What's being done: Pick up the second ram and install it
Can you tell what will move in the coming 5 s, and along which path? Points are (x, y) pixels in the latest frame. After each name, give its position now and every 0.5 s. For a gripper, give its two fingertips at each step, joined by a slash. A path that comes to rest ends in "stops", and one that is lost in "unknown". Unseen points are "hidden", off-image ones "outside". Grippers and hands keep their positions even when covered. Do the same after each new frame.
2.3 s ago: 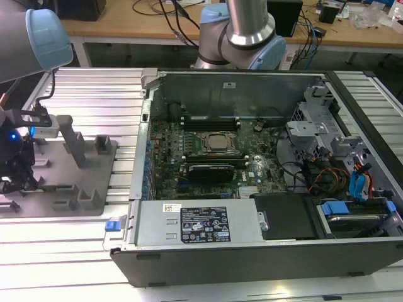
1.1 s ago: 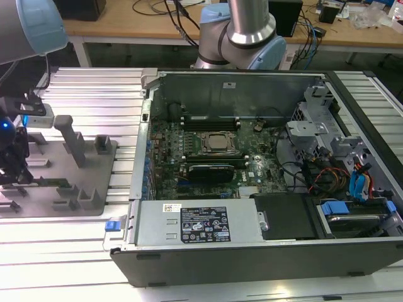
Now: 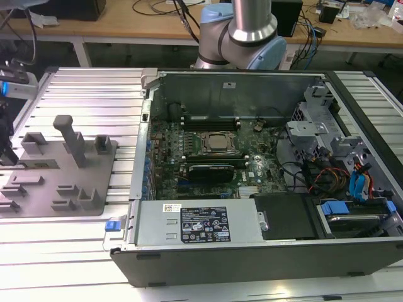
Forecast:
green RAM stick: (17, 165) (11, 155) (6, 144) (2, 133) (0, 123) (0, 116) (0, 112) (0, 109) stops

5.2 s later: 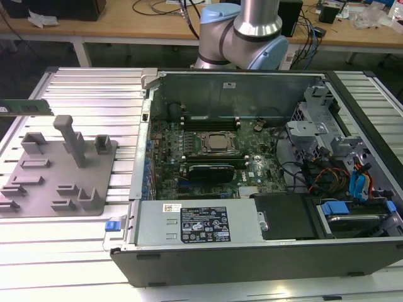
green RAM stick: (2, 108) (13, 108) (41, 108) (64, 108) (81, 108) (101, 108) (123, 108) (148, 108) (174, 109) (200, 108) (212, 108)
gripper: outside outside (21, 113)/(21, 113) (43, 113)/(43, 113) (70, 114)/(70, 114) (89, 114)/(89, 114) (108, 114)/(108, 114) (137, 115)/(137, 115) (168, 116)/(168, 116) (187, 115)/(187, 115) (202, 115)/(202, 115)

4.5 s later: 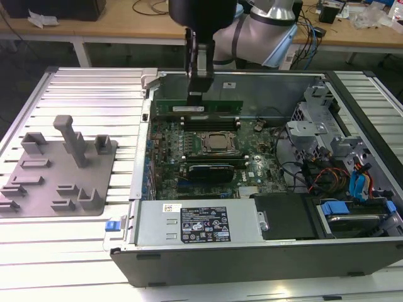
green RAM stick: (200, 108) (212, 108) (218, 110) (219, 111) (218, 114) (218, 117) (218, 119) (217, 122) (218, 125) (219, 128) (220, 130)
gripper: (187, 115)/(187, 115) (202, 115)/(202, 115) (209, 116)/(209, 116) (209, 117)/(209, 117) (209, 120)/(209, 120) (208, 122)/(208, 122) (208, 127)/(208, 127) (207, 129)/(207, 129) (207, 130)/(207, 130) (211, 134)/(211, 134) (210, 136)/(210, 136)

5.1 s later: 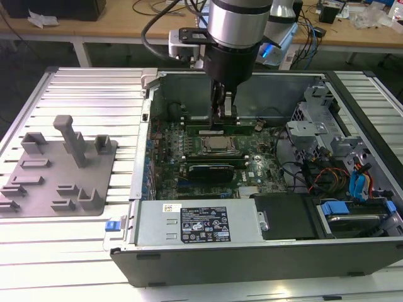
green RAM stick: (220, 131) (220, 132) (220, 133) (219, 134) (219, 134) (219, 135) (218, 137) (218, 143) (217, 146) (218, 149) (218, 150)
gripper: (210, 137)/(210, 137) (210, 139)/(210, 139) (209, 141)/(209, 141) (209, 141)/(209, 141) (209, 141)/(209, 141) (209, 142)/(209, 142) (209, 143)/(209, 143) (208, 148)/(208, 148) (207, 151)/(207, 151) (207, 154)/(207, 154) (208, 157)/(208, 157)

